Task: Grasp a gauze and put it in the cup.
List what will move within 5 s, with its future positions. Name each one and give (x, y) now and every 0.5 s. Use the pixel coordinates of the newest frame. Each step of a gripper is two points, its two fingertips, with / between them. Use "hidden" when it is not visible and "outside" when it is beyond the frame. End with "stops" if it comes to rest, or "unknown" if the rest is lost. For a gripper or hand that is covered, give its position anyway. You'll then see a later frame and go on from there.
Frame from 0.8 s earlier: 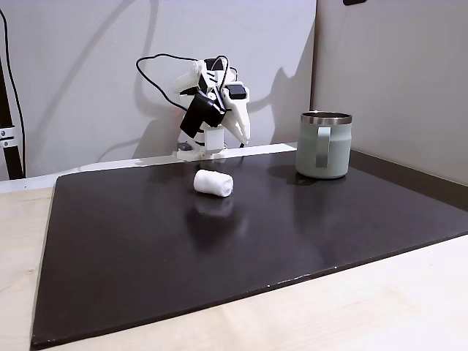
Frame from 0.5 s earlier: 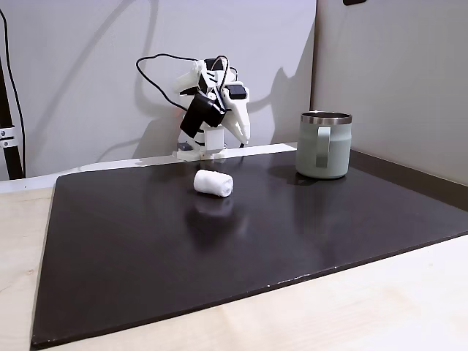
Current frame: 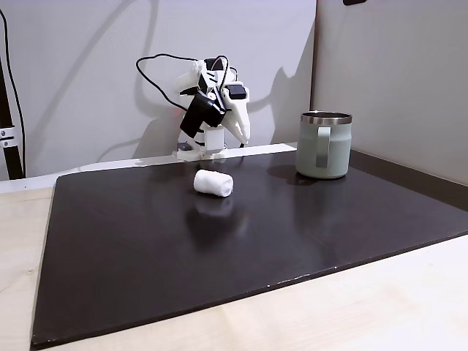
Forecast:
white gauze roll: (214, 184) (214, 184) (214, 184) (214, 184) (214, 184) (214, 184) (216, 177) (231, 128) (256, 92) (291, 90) (319, 96)
white robot gripper: (246, 143)/(242, 142) (244, 118)/(239, 116) (237, 118)/(233, 116) (213, 145)/(222, 145) (205, 173)/(218, 169) (202, 190)/(214, 182) (205, 185)/(215, 179) (223, 135)/(229, 131) (251, 99)/(252, 96) (291, 96)/(285, 95) (323, 101)/(311, 102)

